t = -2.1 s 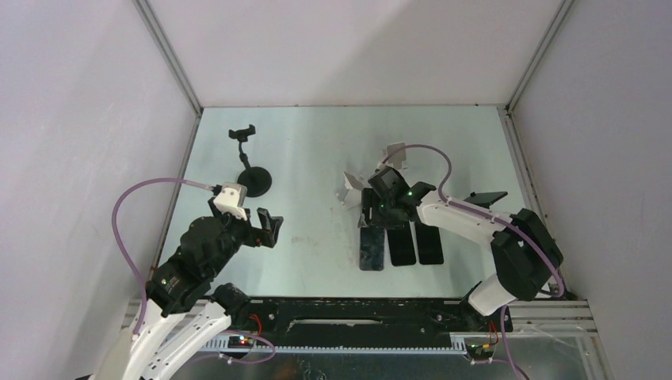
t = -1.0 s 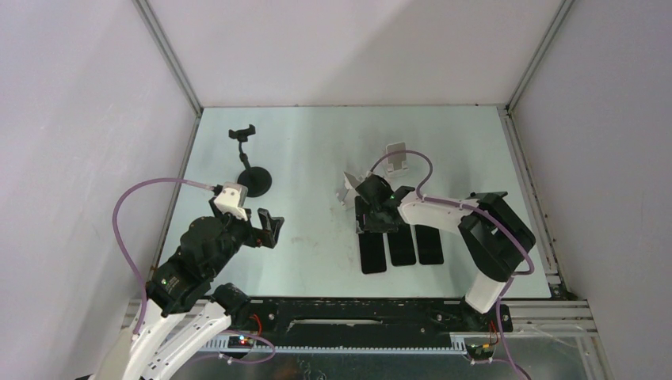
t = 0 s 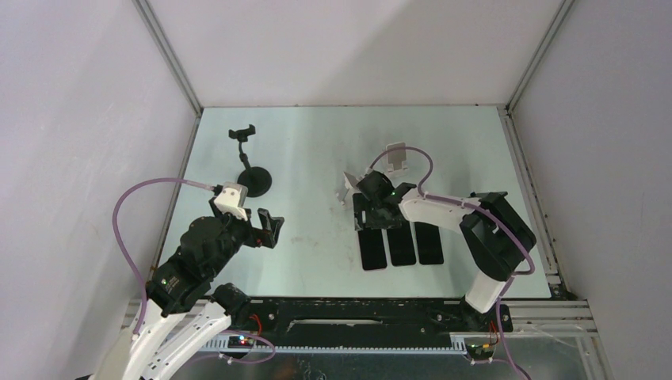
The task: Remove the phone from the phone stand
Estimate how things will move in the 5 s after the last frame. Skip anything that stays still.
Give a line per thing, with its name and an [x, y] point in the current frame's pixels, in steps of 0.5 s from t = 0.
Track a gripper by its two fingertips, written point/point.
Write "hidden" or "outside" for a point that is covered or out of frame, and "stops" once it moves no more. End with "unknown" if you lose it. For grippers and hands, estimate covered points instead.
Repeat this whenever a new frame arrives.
black phone: [485, 198] [485, 198] hidden [485, 198] [485, 198] [485, 198] [484, 197] [482, 194] [475, 188] [429, 188] [357, 219]
robot's right gripper: [359, 227]/[383, 226] [366, 204]/[394, 201] [430, 182]/[463, 187] [494, 178]/[521, 198] [494, 185]/[509, 203] [494, 184]/[503, 197] [494, 187]/[499, 194] [495, 189]/[496, 190] [495, 179]/[496, 181] [438, 175]/[439, 176] [353, 202]/[354, 201]

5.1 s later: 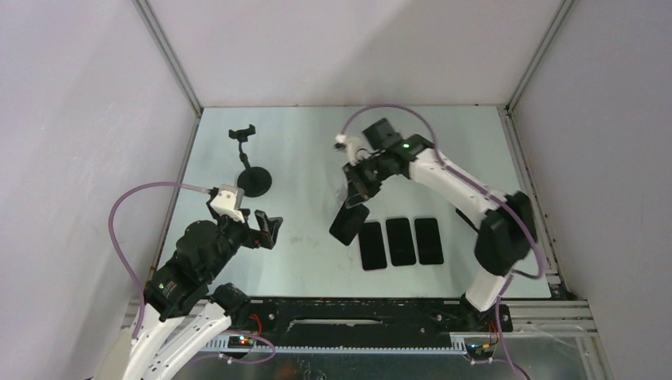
black phone: [350, 223] [339, 243] [340, 252] stops
robot's right gripper: [348, 205]/[349, 204] [334, 230]/[334, 229] [333, 239]/[334, 236] [333, 238]/[334, 231] [337, 240]/[339, 233] [337, 237]/[339, 229] [329, 202]/[335, 188] [366, 181]/[382, 173] [423, 192]/[451, 192] [455, 207]/[487, 213] [460, 206]/[493, 213]

